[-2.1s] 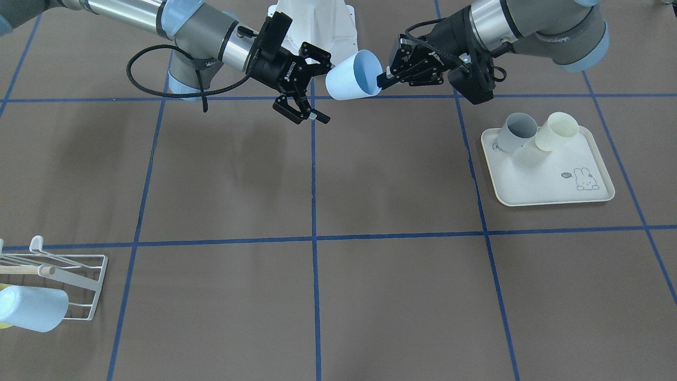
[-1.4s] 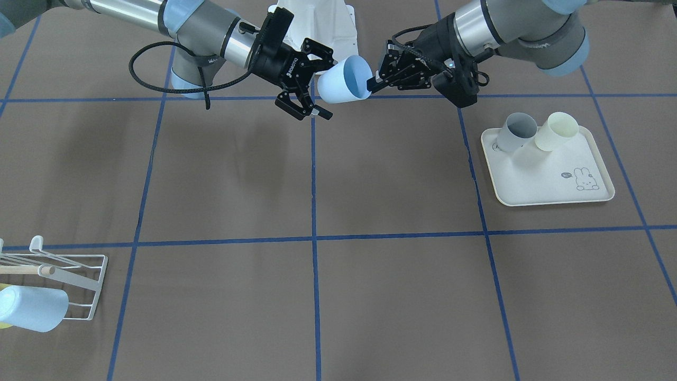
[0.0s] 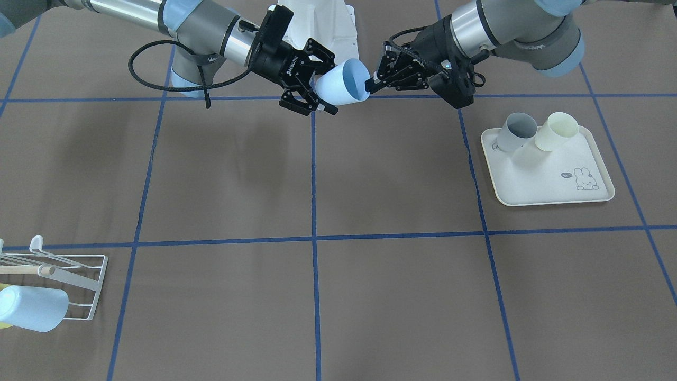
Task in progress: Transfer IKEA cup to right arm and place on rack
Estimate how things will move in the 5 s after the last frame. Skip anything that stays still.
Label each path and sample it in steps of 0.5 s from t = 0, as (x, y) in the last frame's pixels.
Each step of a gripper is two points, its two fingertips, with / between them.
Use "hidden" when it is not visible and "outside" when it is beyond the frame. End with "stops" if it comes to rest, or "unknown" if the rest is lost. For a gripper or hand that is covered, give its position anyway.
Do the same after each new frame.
light blue cup: (342, 84) (342, 84) (342, 85) (312, 111) (271, 147) (206, 168) (112, 173) (66, 176) (37, 180) (29, 201) (21, 222)
robot's left gripper: (368, 88)/(367, 88) (368, 88)/(367, 87) (382, 93)/(362, 78) (421, 120)/(390, 104) (491, 155)/(450, 145) (633, 158)/(582, 148) (666, 143)/(616, 130) (662, 140)/(614, 127) stops
robot's right gripper: (348, 83)/(336, 111) (349, 83)/(338, 109) (347, 85)/(337, 111) (333, 111)/(322, 135) (284, 151)/(273, 174) (177, 174)/(167, 196) (67, 174)/(76, 195) (25, 167)/(42, 191) (2, 174)/(17, 197) outside/(10, 219) outside/(2, 239)

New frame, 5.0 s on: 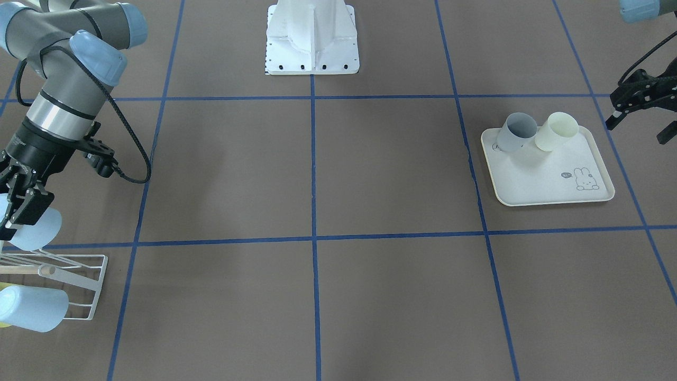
light blue cup: (21, 221) (18, 231) (20, 235) (27, 236) (33, 237) (44, 242) (54, 249) stops
robot's left gripper: (658, 140)/(610, 127) (658, 141)/(610, 127) (658, 141)/(610, 128) (658, 141)/(610, 128) (658, 142)/(611, 128) (658, 142)/(610, 129) (658, 143)/(610, 130) (658, 143)/(611, 131) (664, 146)/(616, 134) outside/(631, 137) (660, 135)/(617, 128)
robot's right gripper: outside/(2, 237) outside/(0, 252) outside outside/(7, 255) (4, 233)/(18, 254) (7, 233)/(22, 255) (7, 231)/(25, 256) (20, 235)/(37, 260) (53, 233)/(60, 255) (124, 216)/(107, 237) (191, 189)/(156, 214)

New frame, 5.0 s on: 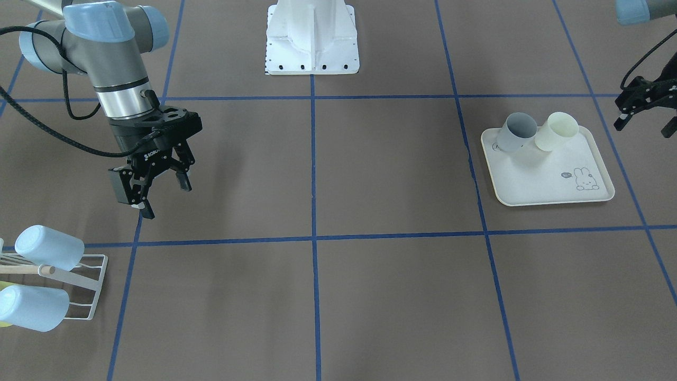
cream cup: (556, 131) (556, 131) (556, 131) (556, 131) (556, 131) (556, 131) (557, 132) (558, 134) (548, 132) (516, 120) (483, 109)
robot's left gripper: (663, 135)/(618, 129) (636, 121)/(599, 116) (613, 119)/(580, 114) (608, 128)/(575, 124) (597, 135)/(566, 131) (578, 137)/(559, 134) (576, 136)/(564, 134) (574, 136)/(570, 135) (592, 138)/(591, 138) (605, 133)/(604, 133) (549, 121)/(548, 120)
robot's right gripper: (187, 191)/(153, 216) (218, 169)/(183, 196) (222, 167)/(189, 193) (221, 167)/(189, 193) (221, 167)/(188, 193) (220, 167)/(188, 193) (220, 167)/(188, 193) (222, 166)/(190, 192) (231, 162)/(200, 188) (255, 150)/(229, 177) (280, 143)/(258, 173)

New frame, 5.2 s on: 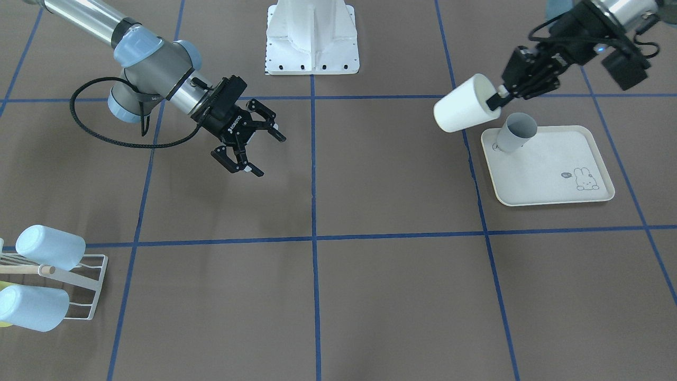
cream cup: (468, 104) (398, 96) (330, 89) (326, 91) (323, 93) (323, 96) stops
robot's left gripper: (491, 108)/(490, 108) (374, 94)/(374, 93) (353, 94)/(352, 93) (347, 97)/(346, 97) (345, 97)/(344, 97) (344, 99)/(343, 99) stops
robot's right gripper: (283, 142)/(263, 174) (289, 134)/(269, 166) (312, 116)/(294, 150) (321, 105)/(306, 140) (323, 98)/(309, 132) (323, 96)/(310, 129) (324, 95)/(312, 128) (325, 96)/(313, 127) (325, 95)/(315, 124) stops

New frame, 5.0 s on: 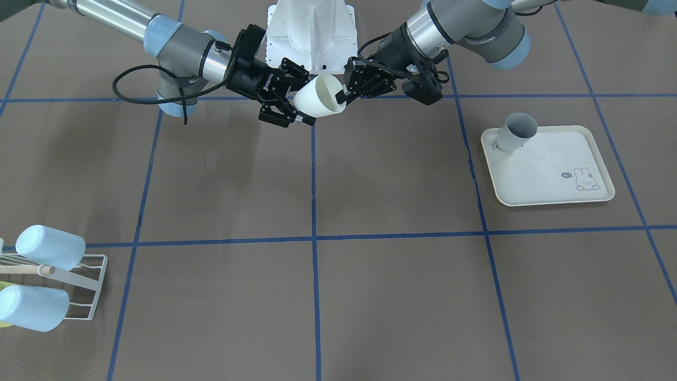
cream cup: (319, 97) (316, 102) (294, 128) (251, 174) (180, 197) (96, 200) (28, 198) (0, 203) (1, 214) (1, 225) (1, 232)
robot's left gripper: (341, 101)/(339, 101) (354, 106)/(336, 99) (403, 124)/(371, 115) (478, 120)/(438, 112) (570, 124)/(524, 116) (624, 130)/(576, 119) (635, 131)/(587, 119) stops
robot's right gripper: (324, 98)/(315, 121) (322, 100)/(314, 123) (306, 124)/(296, 145) (254, 175)/(241, 193) (176, 204)/(162, 221) (79, 204)/(73, 215) outside/(3, 212) outside outside outside outside

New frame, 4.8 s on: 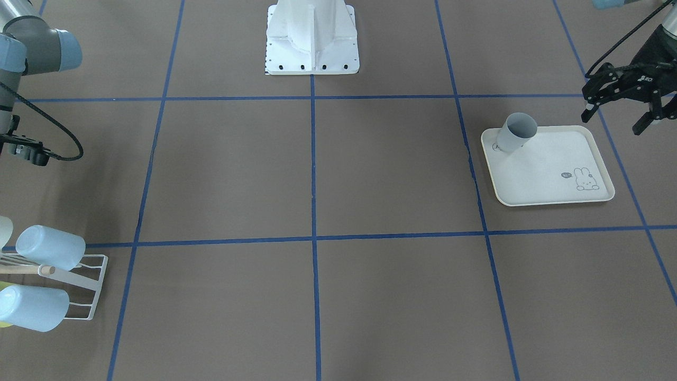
cream cup: (1, 232) (2, 234) (2, 236) (2, 238) (2, 240) (2, 244) (3, 245) (5, 246) (7, 247) stops
robot's right gripper: outside outside outside outside outside outside outside outside outside outside (4, 234)/(17, 245)

